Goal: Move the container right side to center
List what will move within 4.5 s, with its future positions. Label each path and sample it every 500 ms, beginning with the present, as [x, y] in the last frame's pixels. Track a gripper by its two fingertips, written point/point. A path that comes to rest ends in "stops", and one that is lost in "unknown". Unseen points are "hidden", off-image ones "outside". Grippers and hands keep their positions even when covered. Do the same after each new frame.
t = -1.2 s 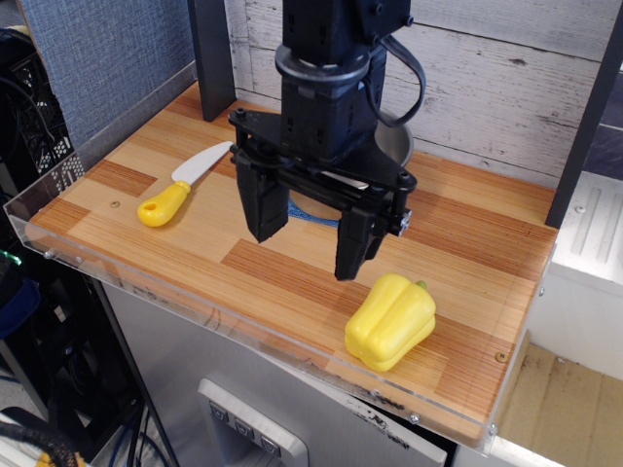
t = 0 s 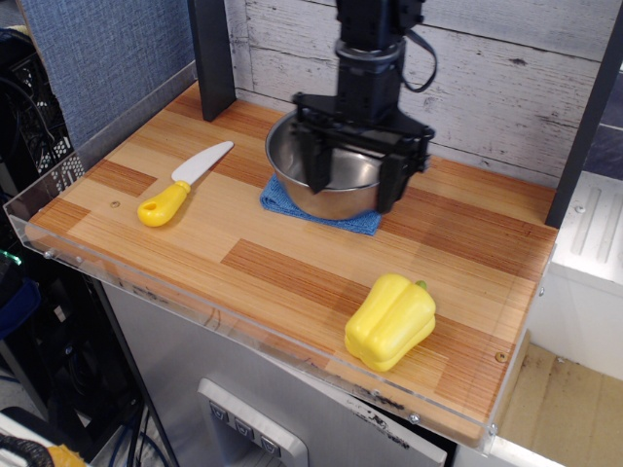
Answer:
stainless steel bowl: [339, 160] [339, 160] [339, 160] [301, 144] [345, 129] [387, 146] [410, 181] [430, 210] [434, 213] [435, 213]
black robot gripper: [317, 190]/[384, 210] [340, 190]/[404, 216] [357, 195]/[404, 222] [345, 164]/[366, 179] [397, 152]/[414, 163] [439, 174]/[456, 187] [461, 212]/[477, 226] [478, 243]/[496, 258] [471, 245]/[510, 267] [451, 200]/[523, 229]

